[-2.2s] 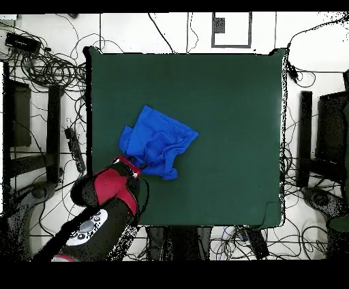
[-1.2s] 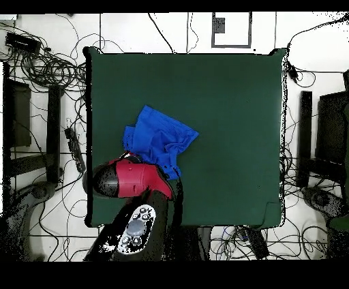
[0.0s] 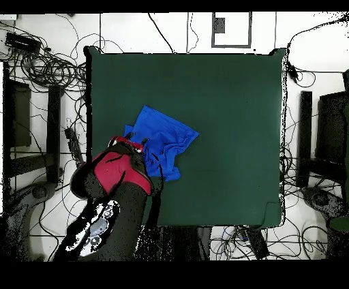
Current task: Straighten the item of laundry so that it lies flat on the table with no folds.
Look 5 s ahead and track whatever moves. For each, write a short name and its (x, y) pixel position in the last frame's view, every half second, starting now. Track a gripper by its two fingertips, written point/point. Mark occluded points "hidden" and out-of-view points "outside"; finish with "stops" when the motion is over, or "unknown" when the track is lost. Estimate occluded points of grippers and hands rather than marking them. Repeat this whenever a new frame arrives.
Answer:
gripper: (135, 131)/(145, 135) (145, 125)/(155, 129) (161, 121)/(171, 124) (172, 121)/(182, 124) (178, 122)/(187, 126) (178, 121)/(187, 126) (177, 121)/(186, 123) (179, 118)/(188, 120) (184, 115)/(193, 116) (205, 114)/(214, 116) (232, 117)/(242, 119)

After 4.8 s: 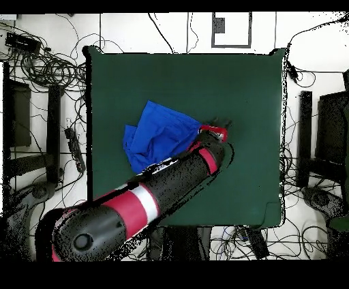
blue shirt: (160, 141) (160, 141) (160, 141) (160, 141) (160, 141) (160, 141) (160, 141) (160, 140) (163, 139) (169, 136) (177, 131)
gripper: (220, 117)/(229, 119) (228, 115)/(238, 116) (212, 110)/(222, 112) (200, 118)/(210, 122) (180, 126)/(189, 130) (173, 129)/(182, 133) (174, 128)/(183, 132) (174, 126)/(184, 129) (181, 119)/(191, 121) (193, 112)/(203, 114) (212, 110)/(221, 112)

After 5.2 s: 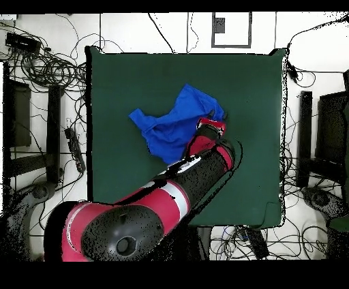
blue shirt: (181, 129) (189, 125) stops
gripper: (215, 110)/(225, 112) (226, 108)/(236, 111) (229, 103)/(240, 105) (232, 93)/(243, 95) (229, 107)/(241, 110) (231, 138)/(240, 145) (202, 135)/(211, 141) (176, 137)/(185, 143) (167, 149)/(176, 156) (176, 158)/(184, 165) (180, 162)/(187, 169)

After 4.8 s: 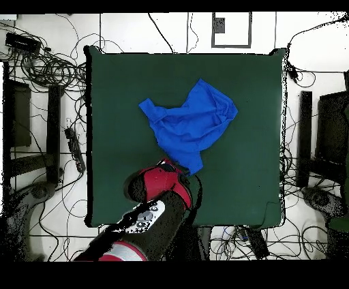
blue shirt: (190, 124) (190, 124) (191, 124) (192, 125) (194, 126) (196, 129) (199, 138) (203, 155) (206, 172) stops
gripper: (180, 162)/(188, 169) (181, 160)/(188, 167) (183, 159)/(190, 166) (193, 160)/(194, 161) (198, 161)/(198, 161) (202, 166)/(202, 166) (207, 184)/(207, 184) (211, 202)/(211, 202) (223, 220)/(223, 220) (231, 208)/(236, 217) (233, 203)/(238, 214)

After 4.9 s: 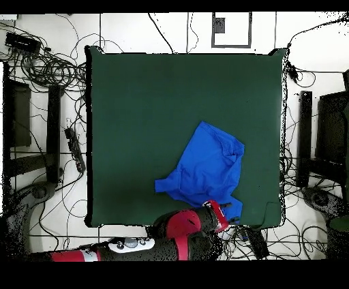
gripper: (234, 205)/(239, 215) (229, 202)/(235, 212) (224, 191)/(230, 201) (217, 171)/(224, 180) (212, 146)/(220, 154) (206, 126)/(215, 134) (200, 125)/(209, 132) (201, 133)/(209, 140) (208, 142)/(216, 148) (213, 143)/(220, 149) (218, 145)/(219, 146)

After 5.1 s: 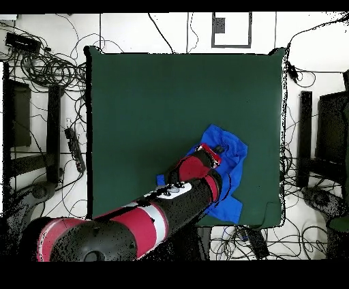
blue shirt: (210, 174) (210, 173) (210, 172) (210, 167) (210, 164) stops
gripper: (222, 146)/(222, 146) (221, 145)/(221, 145) (212, 142)/(212, 142) (212, 128)/(212, 128) (218, 121)/(218, 121) (208, 118)/(213, 120) (194, 113)/(204, 116) (189, 123)/(198, 129) (171, 138)/(178, 146) (178, 146)/(182, 156) (179, 147)/(183, 157)

